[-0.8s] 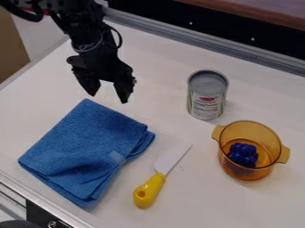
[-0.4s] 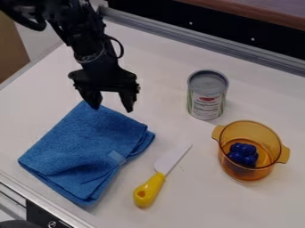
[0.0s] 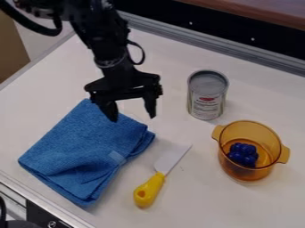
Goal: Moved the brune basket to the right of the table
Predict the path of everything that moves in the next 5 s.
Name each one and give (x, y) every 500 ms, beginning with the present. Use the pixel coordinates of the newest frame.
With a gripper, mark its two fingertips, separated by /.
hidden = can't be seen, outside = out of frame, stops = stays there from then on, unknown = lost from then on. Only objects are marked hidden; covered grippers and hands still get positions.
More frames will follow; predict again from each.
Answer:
translucent orange pot: (250, 150) (250, 151) (249, 151) (249, 152) (248, 154) (247, 154) (231, 139) (189, 114) (148, 90) (117, 72) (130, 79)
blue toy berries: (243, 155) (243, 155) (244, 156) (244, 156) (246, 158) (247, 158) (231, 145) (190, 121) (149, 97) (120, 79) (133, 85)
black robot gripper: (114, 121)/(152, 118) (163, 146)/(205, 137) (179, 163)/(222, 150) (196, 179)/(239, 164) (208, 181)/(234, 171) (216, 178)/(225, 174) (198, 160)/(207, 157) (160, 135)/(168, 132) (121, 110)/(129, 107) (94, 92)/(101, 89) (107, 96)/(115, 93)

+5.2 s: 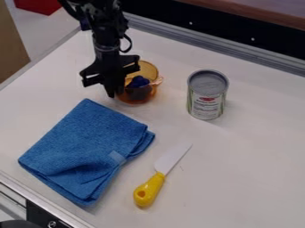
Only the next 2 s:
black robot gripper: (112, 97)/(120, 95) (95, 88)/(118, 84) (88, 90)/(116, 87) (81, 91)/(114, 90) (76, 92)/(112, 92)

